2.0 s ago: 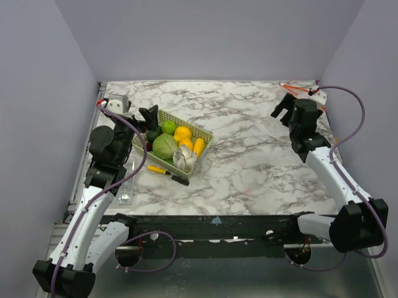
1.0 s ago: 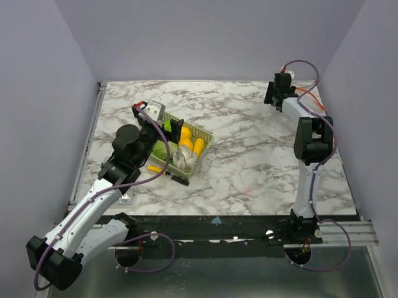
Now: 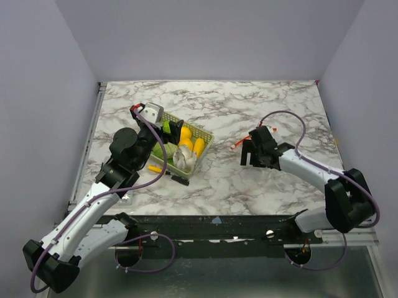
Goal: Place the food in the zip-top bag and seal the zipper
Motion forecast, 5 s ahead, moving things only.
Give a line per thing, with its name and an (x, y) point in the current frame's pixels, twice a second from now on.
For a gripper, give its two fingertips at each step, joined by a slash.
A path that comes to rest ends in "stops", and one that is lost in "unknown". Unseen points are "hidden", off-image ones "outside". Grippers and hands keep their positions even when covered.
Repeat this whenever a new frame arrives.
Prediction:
clear zip-top bag with orange zipper: (269, 153) (269, 153) (267, 151) (265, 151) (263, 152) (259, 149) (254, 144) (254, 144) (254, 144) (252, 144) (249, 143)
pale green cabbage: (165, 147) (165, 147) (165, 147) (165, 147) (165, 147) (165, 147) (165, 147) (165, 147) (165, 147) (175, 143) (207, 133)
robot's left gripper: (159, 109)/(183, 120) (158, 109)/(182, 119) (159, 110)/(184, 121) (161, 111)/(186, 123) (166, 114)/(190, 124) (170, 130)/(192, 134) (157, 142)/(181, 142) (151, 145)/(172, 141) (156, 143)/(173, 142) (161, 137)/(163, 137) (199, 126)/(201, 126)
robot's right gripper: (243, 162)/(263, 164) (247, 128)/(267, 139) (252, 128)/(269, 133) (260, 138)/(268, 139) (262, 138)/(262, 138) (250, 134)/(250, 134) (245, 132)/(245, 132) (245, 131)/(245, 131) (245, 132)/(245, 132) (244, 132)/(244, 132) (239, 132)/(239, 132)

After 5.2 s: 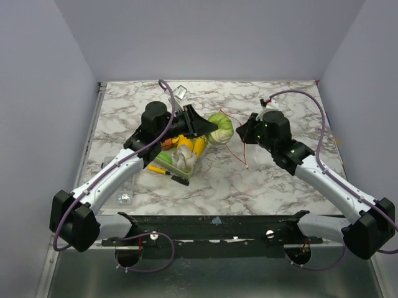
clear zip-top bag with orange zipper: (248, 143) (244, 141) (241, 141) (236, 141) (235, 141) (240, 140) (247, 143) (250, 143) (251, 144) (250, 144) (246, 144)
pale green cabbage: (220, 129) (223, 132) (224, 134) (225, 138) (232, 146) (240, 157) (247, 160) (252, 159) (253, 158) (252, 158) (248, 159)
orange-red peach: (166, 142) (166, 142) (166, 142) (166, 142) (166, 142) (166, 142) (165, 142) (165, 142) (165, 142) (162, 133) (199, 125)
robot's left gripper: (214, 126)/(217, 126) (217, 132)/(222, 131) (219, 131)/(225, 131) (216, 132)/(232, 133) (211, 123)/(230, 127) (181, 131)/(202, 133) (159, 131)/(180, 127) (157, 142)/(173, 137) (158, 142)/(170, 138) (155, 135)/(166, 131) (190, 123)/(199, 125)
robot's right gripper: (238, 129)/(238, 129) (239, 125)/(239, 125) (236, 123)/(236, 123) (235, 125)/(235, 125) (241, 128)/(241, 128) (255, 125)/(255, 125) (260, 126)/(260, 126) (260, 130)/(260, 130) (258, 132)/(258, 132) (256, 133)/(256, 133) (249, 129)/(249, 129)

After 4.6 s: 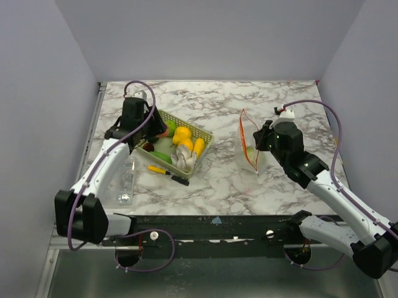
clear zip-top bag with orange zipper: (250, 144) (245, 143) (244, 145) (244, 146) (243, 146) (243, 146) (242, 146) (235, 145) (244, 145) (251, 146) (251, 147)
pale green cabbage: (252, 158) (247, 159) (246, 160) (247, 160) (248, 160) (248, 160) (248, 160) (232, 162) (246, 160) (255, 160) (254, 161)
orange-red peach: (162, 130) (208, 123) (232, 125) (236, 129) (235, 144) (235, 153) (235, 153) (222, 148) (236, 144) (246, 144) (246, 144)
robot's left gripper: (155, 130)/(167, 127) (201, 121)/(210, 124) (230, 121)/(240, 126) (230, 125)/(241, 129) (222, 125)/(241, 131) (214, 124)/(233, 129) (221, 129)/(230, 132) (228, 124)/(230, 125) (217, 125)/(231, 129) (179, 133)/(196, 133) (173, 140)/(189, 137)
robot's right gripper: (255, 133)/(255, 133) (248, 128)/(248, 128) (245, 129)/(245, 129) (245, 129)/(245, 129) (245, 129)/(245, 129) (245, 129)/(245, 129) (247, 131)/(247, 131) (249, 130)/(249, 130) (256, 127)/(256, 127) (260, 132)/(260, 132) (262, 132)/(262, 132)

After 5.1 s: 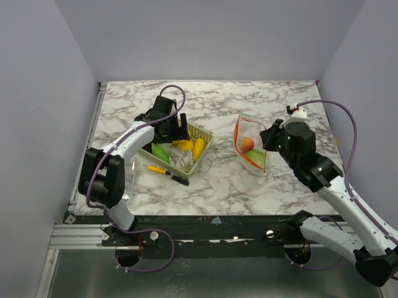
pale green cabbage: (254, 161) (254, 161) (254, 161) (253, 161) (252, 161) (250, 161) stops
orange-red peach: (246, 144) (246, 144) (246, 144) (245, 145) (244, 145) (243, 147) stops
yellow lemon: (182, 137) (184, 139) (185, 141) (184, 129) (207, 125) (240, 137) (247, 148) (247, 160) (247, 167) stops
yellow pear: (185, 146) (185, 147) (184, 148) (181, 139) (180, 138) (180, 138) hidden hidden (181, 138) stops
robot's left gripper: (174, 141)/(190, 139) (181, 142)/(196, 143) (180, 147)/(191, 148) (179, 128)/(192, 130) (199, 121)/(209, 123) (237, 135)/(243, 138) (242, 142)/(250, 145) (236, 145)/(250, 150) (198, 121)/(214, 124) (169, 135)/(187, 128) (173, 143)/(187, 132)

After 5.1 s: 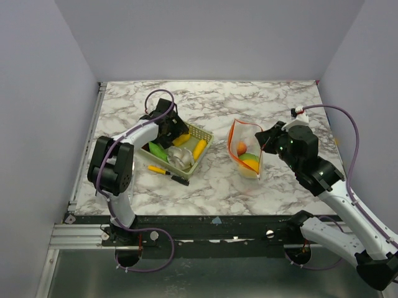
robot's left gripper: (174, 144)/(187, 132) (177, 137)/(185, 129) (173, 140)/(184, 130) (170, 134)/(185, 124) (172, 134)/(182, 127) (171, 133)/(179, 128) (172, 124)/(172, 124) (168, 126)/(184, 120) (174, 136)/(192, 135) (174, 139)/(185, 139) (172, 123)/(184, 123)

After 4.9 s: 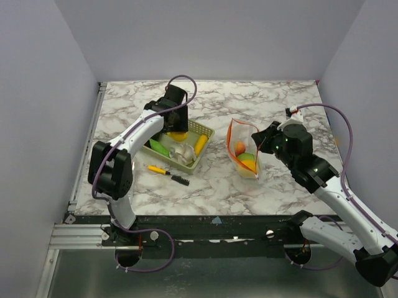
clear zip-top bag with orange zipper: (244, 150) (243, 150) (244, 150) (243, 151) (243, 150) (244, 147) (248, 147) (252, 152) stops
pale green cabbage: (247, 163) (246, 163) (247, 163) (249, 163) (250, 162) (243, 161) (241, 161) (260, 163) stops
orange-red peach: (239, 148) (238, 148) hidden hidden hidden (222, 147) (226, 148) hidden hidden hidden hidden
yellow lemon: (247, 167) (246, 168) (246, 168) (245, 168) (245, 167) (250, 163) (253, 164) (257, 168) stops
yellow pear: (178, 133) (204, 126) (231, 140) (238, 149) (239, 150) (239, 148) (239, 148) (250, 150) stops
robot's left gripper: (172, 131)/(184, 131) (192, 118)/(202, 119) (230, 136)/(236, 143) (234, 135)/(244, 141) (222, 130)/(235, 138) (230, 142)/(234, 144) (251, 134)/(252, 134) (232, 138)/(242, 137) (177, 125)/(194, 123) (153, 128)/(170, 120) (159, 125)/(173, 115)
robot's right gripper: (254, 134)/(254, 134) (253, 135)/(253, 135) (252, 135)/(252, 135) (252, 134)/(252, 134) (252, 134)/(252, 134) (253, 134)/(253, 134) (260, 126)/(260, 126) (265, 132)/(265, 132) stops

